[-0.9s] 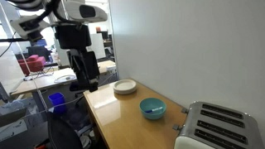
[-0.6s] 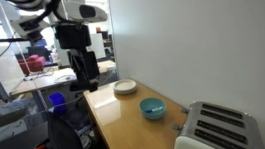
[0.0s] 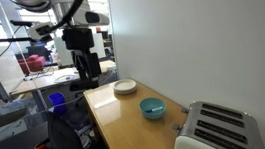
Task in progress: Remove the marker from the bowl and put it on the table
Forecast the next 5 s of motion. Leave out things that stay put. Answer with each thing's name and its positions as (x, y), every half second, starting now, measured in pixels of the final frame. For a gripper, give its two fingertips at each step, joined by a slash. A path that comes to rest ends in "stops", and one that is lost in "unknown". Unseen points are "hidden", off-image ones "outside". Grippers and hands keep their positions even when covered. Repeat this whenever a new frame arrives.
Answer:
gripper: (96, 87)/(85, 80) (117, 82)/(108, 77) (150, 89)/(139, 84) (163, 95)/(153, 89) (161, 101)/(152, 95) (156, 106)/(148, 99) (156, 112)/(149, 103) (157, 112)/(150, 104) (156, 112)/(152, 108) (157, 109)/(156, 108) (162, 99)/(161, 98)

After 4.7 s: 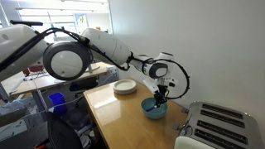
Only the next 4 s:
blue and white marker: (154, 108) (153, 108) (152, 108) (148, 111) (138, 122) (131, 122) (124, 124) (125, 139) (129, 139)
gripper: (158, 107)/(157, 106) (163, 96)/(162, 95) (162, 94)/(160, 93) (152, 110)/(150, 109) (140, 118)/(137, 118) (135, 116)/(132, 115) (125, 115)/(123, 115) (131, 114)/(122, 114) (144, 108)/(127, 108)

